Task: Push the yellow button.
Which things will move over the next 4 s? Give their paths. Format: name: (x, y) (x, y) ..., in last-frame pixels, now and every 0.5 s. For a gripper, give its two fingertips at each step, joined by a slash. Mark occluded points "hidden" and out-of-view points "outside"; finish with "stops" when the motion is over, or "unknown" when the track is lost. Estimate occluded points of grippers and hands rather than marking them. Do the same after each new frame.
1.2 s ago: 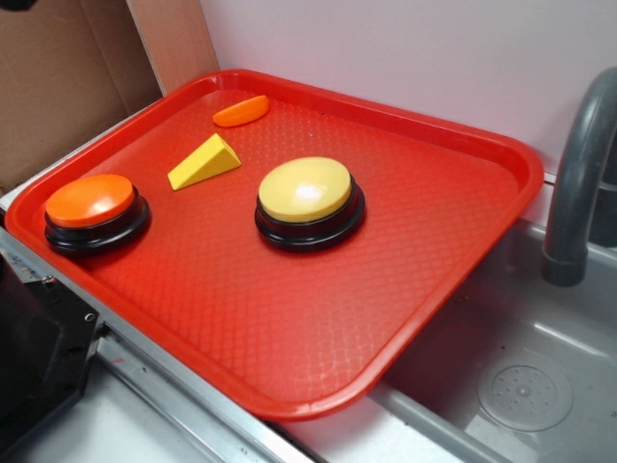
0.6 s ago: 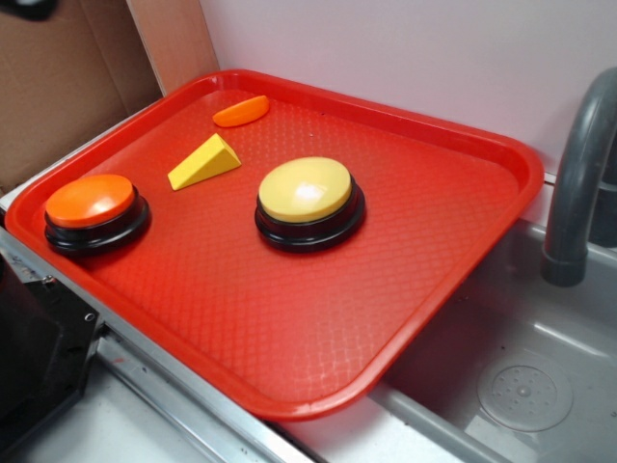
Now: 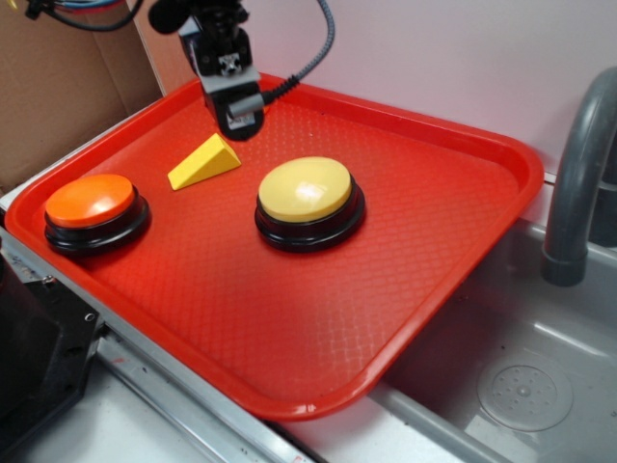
robot's right gripper: (225, 82)/(248, 127) (256, 137)/(277, 173) (302, 165)/(326, 203) (304, 170)/(328, 210) (308, 166)/(327, 212) (301, 95)/(319, 145) (211, 43)/(228, 75) (165, 36)/(180, 64) (136, 32)/(147, 62)

